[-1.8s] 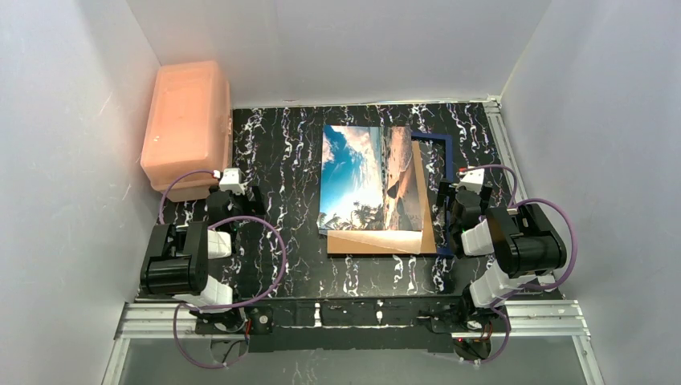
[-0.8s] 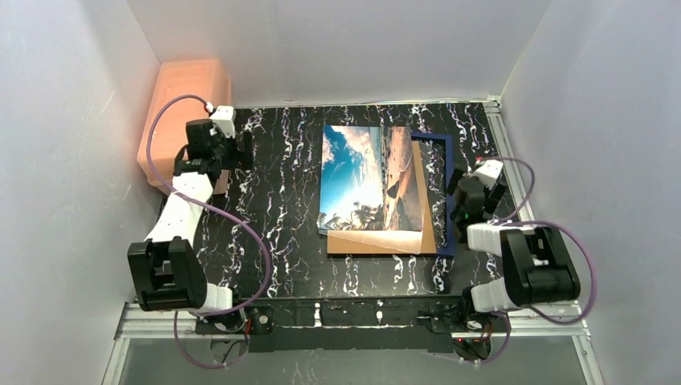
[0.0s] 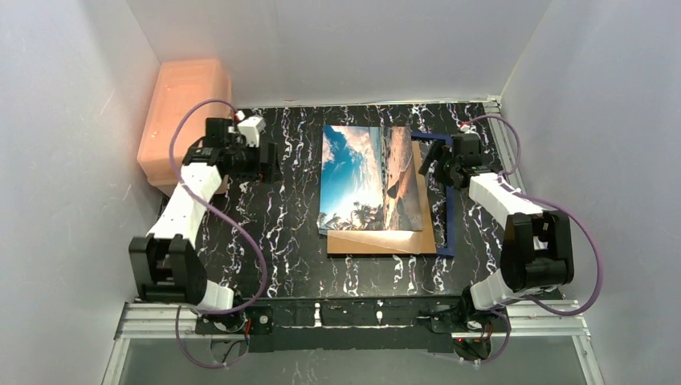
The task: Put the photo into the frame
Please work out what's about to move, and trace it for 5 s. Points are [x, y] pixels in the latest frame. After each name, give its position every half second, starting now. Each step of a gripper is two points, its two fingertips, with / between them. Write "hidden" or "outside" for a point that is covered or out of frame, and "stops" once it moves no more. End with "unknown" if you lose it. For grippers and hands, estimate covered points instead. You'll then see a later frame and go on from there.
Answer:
beach sunset photo: [370, 178] [370, 178] [370, 178] [359, 176] [346, 177] [334, 179] [325, 175] [310, 174] [302, 178] [301, 183] [299, 189]
brown backing board: [379, 196] [379, 196] [379, 196] [365, 194] [353, 191] [343, 187] [330, 180] [318, 180] [309, 181] [304, 183] [302, 184]
clear plastic sheet: [373, 189] [373, 189] [373, 189] [359, 188] [347, 187] [337, 187] [326, 184] [315, 183] [308, 186] [304, 190] [301, 195]
blue and wood picture frame: [398, 192] [398, 192] [398, 192] [395, 189] [392, 187] [390, 185] [388, 183] stops
robot's left gripper: [258, 176]/[283, 178] [294, 175]/[316, 176] [305, 179]/[327, 179] [309, 188]/[326, 187] [300, 190]/[315, 192] [286, 198]/[306, 202] [277, 196]/[299, 202] [261, 190]/[287, 198] [255, 198]/[281, 207] [249, 192]/[275, 203] [248, 185]/[275, 196]
robot's right gripper: [421, 169]/[446, 180] [409, 182]/[433, 191] [406, 186]/[430, 195] [390, 186]/[412, 195] [381, 187]/[397, 199] [375, 189]/[385, 197] [371, 189]/[373, 191] [355, 185]/[357, 186] [350, 187]/[352, 188] [349, 195]/[350, 195] [344, 189]/[344, 189]

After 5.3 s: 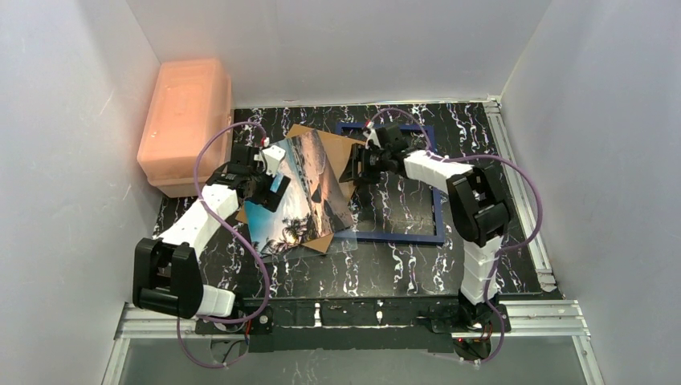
beach sunset photo: [297, 191] [297, 191] [297, 191] [292, 194] [289, 191] [288, 191] [287, 199] [288, 206] stops
brown backing board: [304, 185] [305, 186] [305, 186] [304, 186] [300, 185] [298, 185] [299, 192] [301, 197] [298, 198] stops
clear plastic sheet: [301, 197] [301, 197] [301, 197] [299, 198] [297, 197] [296, 197] [297, 205] [299, 213] stops
blue and wood picture frame: [387, 181] [387, 181] [387, 181] [387, 181] [384, 181] [384, 181] [398, 183] [407, 187] stops
robot's left gripper: [252, 190]/[277, 203] [258, 203]/[279, 221] [293, 177]/[311, 197] [340, 169]/[353, 192] [349, 163]/[360, 188] [344, 155]/[354, 180] [341, 156]/[354, 180] [327, 150]/[345, 172] [309, 156]/[329, 175] [275, 151]/[300, 167] [263, 164]/[289, 179]
robot's right gripper: [340, 179]/[354, 183] [383, 167]/[403, 171] [435, 176]/[454, 181] [445, 184]/[463, 192] [435, 179]/[457, 189] [426, 188]/[447, 197] [445, 192]/[466, 200] [459, 183]/[481, 189] [384, 184]/[406, 185] [349, 191]/[364, 189] [353, 192]/[366, 189]

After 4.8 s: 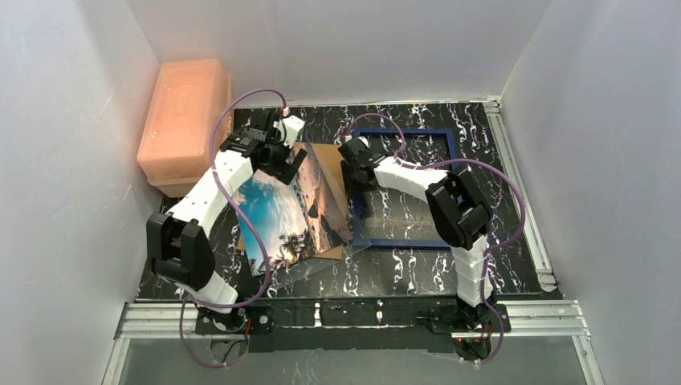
blue and wood picture frame: [410, 187] [410, 187] [416, 176] [400, 137] [367, 110] [323, 92] [305, 91] [309, 97] [324, 112] [346, 135] [372, 159]
robot's left gripper: [265, 162]/[291, 177] [263, 165]/[289, 180] [260, 168]/[287, 182] [268, 161]/[296, 173] [277, 148]/[301, 146] [294, 155]/[311, 143] [300, 153]/[316, 141] [303, 152]/[307, 151] [289, 155]/[292, 154] [285, 158]/[289, 157] [278, 166]/[300, 163]
robot's right gripper: [350, 191]/[364, 189] [353, 193]/[366, 190] [363, 186]/[369, 185] [357, 144]/[363, 143] [326, 93]/[332, 95] [313, 73]/[314, 77] [316, 63]/[314, 68] [317, 70]/[316, 77] [346, 88]/[359, 102] [370, 113]/[377, 117] [391, 133]/[397, 136]

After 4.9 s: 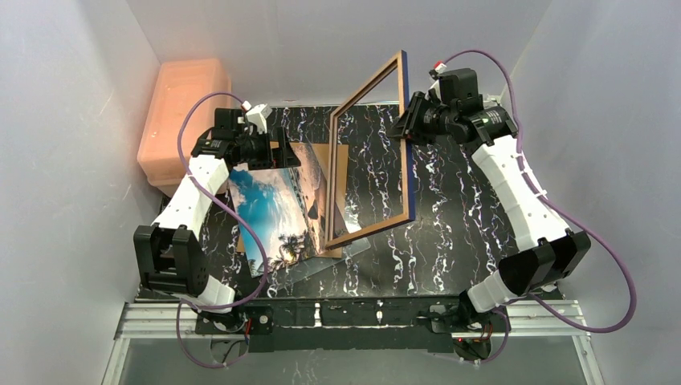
beach sunset photo: [289, 206] [289, 206] [286, 205] [273, 198] stops
clear plastic sheet: [299, 215] [299, 215] [295, 213] [280, 203] stops
blue and wood picture frame: [368, 160] [396, 156] [411, 169] [411, 183] [412, 190] [413, 194] stops
robot's left gripper: [278, 166]/[300, 163] [274, 169]/[298, 168] [272, 167]/[296, 168] [273, 169]/[296, 169] [271, 173]/[295, 175] [270, 171]/[294, 175] [271, 172]/[294, 175] [262, 169]/[285, 168] [245, 174]/[272, 177] [235, 179]/[263, 182] [226, 195]/[255, 199]
robot's right gripper: [388, 133]/[395, 136] [418, 132]/[425, 135] [435, 142]/[443, 145] [470, 188]/[478, 188] [471, 206]/[479, 206] [471, 210]/[498, 204] [447, 188]/[477, 190] [375, 172]/[402, 174] [353, 171]/[371, 172] [355, 184]/[369, 182] [362, 192]/[370, 191]

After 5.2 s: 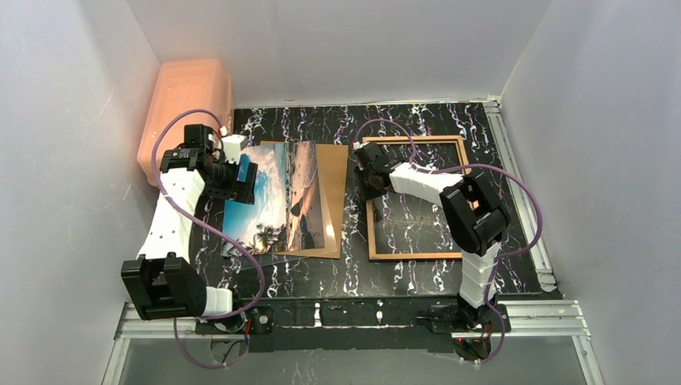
beach sunset photo: [273, 198] [273, 198] [273, 198] [273, 198] [275, 197] [279, 196] [284, 196] [288, 197] [291, 199] [294, 201] [297, 207]
clear plastic sheet: [280, 203] [280, 203] [280, 203] [280, 203] [280, 203] [283, 201] [286, 201] [289, 203] [290, 205] [291, 208] [292, 216]
robot's left gripper: [225, 198]/[254, 202] [223, 209]/[251, 216] [201, 222]/[226, 231] [186, 222]/[206, 230] [201, 218]/[219, 225] [215, 214]/[232, 222] [221, 215]/[236, 222] [226, 217]/[241, 223] stops
robot's right gripper: [364, 197]/[370, 195] [350, 189]/[366, 186] [328, 205]/[349, 201] [317, 215]/[338, 211] [317, 216]/[338, 214] [321, 217]/[341, 218] [326, 223]/[346, 226] [331, 230]/[351, 233] [330, 232]/[348, 236] [328, 234]/[344, 239] [326, 240]/[338, 247]

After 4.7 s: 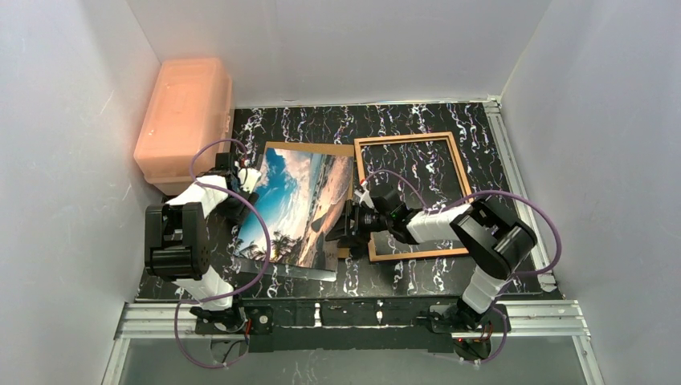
robot's left gripper: [227, 217]/[241, 224] [227, 217]/[241, 224] [229, 220]/[241, 226] [231, 225]/[243, 230] [231, 227]/[244, 232] [234, 227]/[246, 231] [235, 228]/[248, 233] [238, 230]/[249, 234] [215, 207]/[227, 215] [213, 221]/[222, 228] [223, 222]/[232, 228]
robot's right gripper: [325, 238]/[337, 244] [332, 246]/[347, 250] [335, 261]/[352, 265] [326, 262]/[342, 267] [318, 248]/[329, 252] [319, 245]/[329, 249] [322, 256]/[332, 262] [323, 260]/[339, 263] [323, 259]/[340, 262] [323, 260]/[340, 262] [318, 261]/[337, 263]

